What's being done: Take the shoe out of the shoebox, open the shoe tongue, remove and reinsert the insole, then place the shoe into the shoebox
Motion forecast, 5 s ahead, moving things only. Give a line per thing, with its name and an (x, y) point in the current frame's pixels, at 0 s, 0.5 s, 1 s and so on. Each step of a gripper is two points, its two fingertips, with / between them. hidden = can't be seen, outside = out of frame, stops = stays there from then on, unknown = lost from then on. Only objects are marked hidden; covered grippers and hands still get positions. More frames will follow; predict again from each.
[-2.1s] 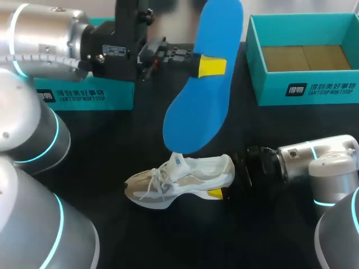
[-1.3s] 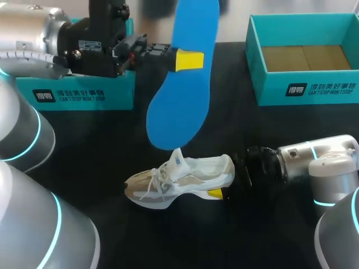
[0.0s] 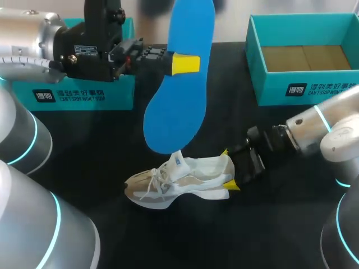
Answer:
white and beige sneaker: (180, 182) (180, 182) (180, 182) (180, 182) (180, 182) (180, 182) (180, 182) (180, 182) (181, 180) (180, 174) (178, 168)
robot's right gripper: (224, 190)/(219, 166) (229, 183)/(226, 160) (228, 180)/(228, 157) (223, 178)/(225, 155) (218, 181)/(221, 157) (211, 177)/(213, 152) (206, 168)/(206, 144) (203, 173)/(203, 149) (202, 171)/(202, 157) (201, 167)/(201, 166) (202, 163)/(203, 162)

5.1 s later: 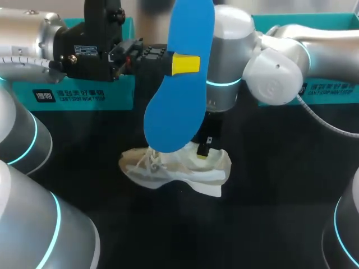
white and beige sneaker: (178, 166) (171, 155) (166, 148) (169, 151) (177, 156) (184, 151) (187, 151) (192, 157) (192, 161) (191, 164) (191, 165)
blue and black insole: (181, 78) (181, 78) (181, 78) (181, 81) (181, 84) (180, 77) (171, 67) (150, 69) (138, 72) stops
robot's left gripper: (198, 67)/(198, 68) (199, 67)/(198, 68) (199, 67)/(198, 68) (198, 66)/(198, 67) (199, 67)/(198, 68) (199, 67)/(198, 68) (185, 51)/(184, 52) (163, 55)/(162, 56) (152, 60)/(152, 61) stops
robot's right gripper: (202, 161)/(203, 160) (201, 158)/(201, 157) (189, 161)/(191, 160) (189, 172)/(190, 172) (198, 175)/(199, 175) (204, 168)/(206, 168) (208, 169)/(209, 169) (211, 177)/(212, 177) (209, 182)/(210, 182) (208, 185)/(209, 185) (199, 183)/(215, 184)

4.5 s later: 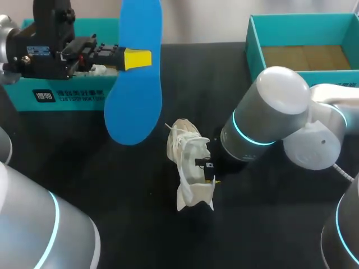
blue and black insole: (136, 73) (136, 73) (136, 73) (136, 73) (136, 73) (136, 73) (137, 71) (140, 73) (144, 80) (149, 96) (155, 99)
robot's left gripper: (151, 60)/(150, 62) (151, 60)/(150, 62) (151, 60)/(150, 62) (151, 60)/(150, 62) (150, 60)/(150, 62) (150, 60)/(150, 62) (150, 60)/(150, 62) (152, 75)/(152, 77) (154, 85)/(153, 88) (159, 98)/(159, 101) (162, 105)/(162, 107)
robot's right gripper: (208, 185)/(209, 185) (199, 183)/(215, 184) (187, 167)/(216, 170) (197, 164)/(227, 167) (202, 141)/(228, 148) (217, 132)/(233, 140) (218, 117)/(227, 131) (222, 106)/(227, 123) stops

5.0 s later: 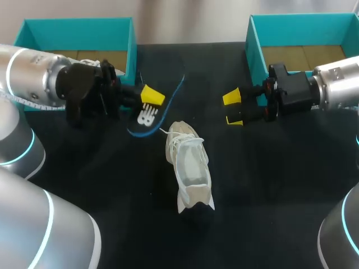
blue and black insole: (155, 99) (159, 102) (164, 111) (170, 116) (175, 114) (178, 116) (180, 117) (180, 117) (182, 119) (187, 123) (190, 126)
robot's left gripper: (162, 105)/(162, 107) (168, 121)/(168, 121) (171, 124)/(170, 125) (180, 131)/(180, 132) (185, 128)/(185, 129) (188, 132)/(188, 133) (190, 131)/(190, 132) (190, 132)/(190, 133) (189, 130)/(189, 133) (160, 116)/(155, 136) (145, 111)/(135, 133)
robot's right gripper: (223, 106)/(226, 123) (214, 91)/(217, 110) (207, 91)/(210, 110) (189, 94)/(193, 115) (182, 101)/(185, 118) (177, 105)/(179, 115) (177, 109)/(178, 114) (179, 110)/(180, 112) (180, 111)/(180, 113) (189, 119)/(189, 120) (190, 120)/(190, 122)

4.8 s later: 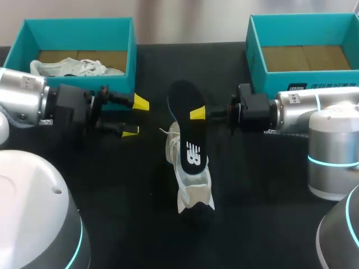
robot's left gripper: (148, 111)/(138, 133) (150, 109)/(135, 129) (149, 85)/(125, 109) (165, 70)/(135, 89) (186, 62)/(152, 76) (197, 65)/(160, 70) (184, 63)/(146, 65) (163, 73)/(126, 84) (153, 68)/(121, 90) (141, 73)/(119, 102) (138, 80)/(131, 112)

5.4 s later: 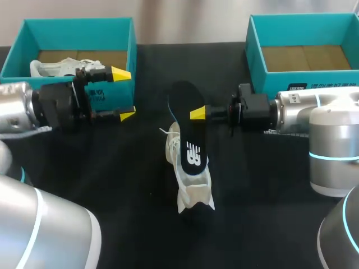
blue and black insole: (190, 127) (190, 127) (190, 127) (190, 127) (190, 127) (190, 127) (189, 127) (184, 129) (176, 141) (164, 165) (160, 188)
robot's left gripper: (131, 82)/(135, 112) (143, 92)/(147, 119) (161, 96)/(160, 121) (181, 98)/(178, 120) (188, 102)/(187, 118) (193, 106)/(192, 115) (194, 109)/(194, 114) (194, 110)/(194, 112) (181, 117)/(181, 118) (173, 145)/(173, 147) (164, 156)/(164, 158)
robot's right gripper: (190, 120)/(190, 121) (190, 120)/(190, 121) (190, 120)/(190, 121) (190, 120)/(190, 121) (190, 120)/(190, 122) (190, 120)/(190, 121) (190, 120)/(190, 122) (192, 120)/(193, 126) (215, 120)/(222, 133) (224, 130)/(232, 137) (236, 148)/(241, 141)

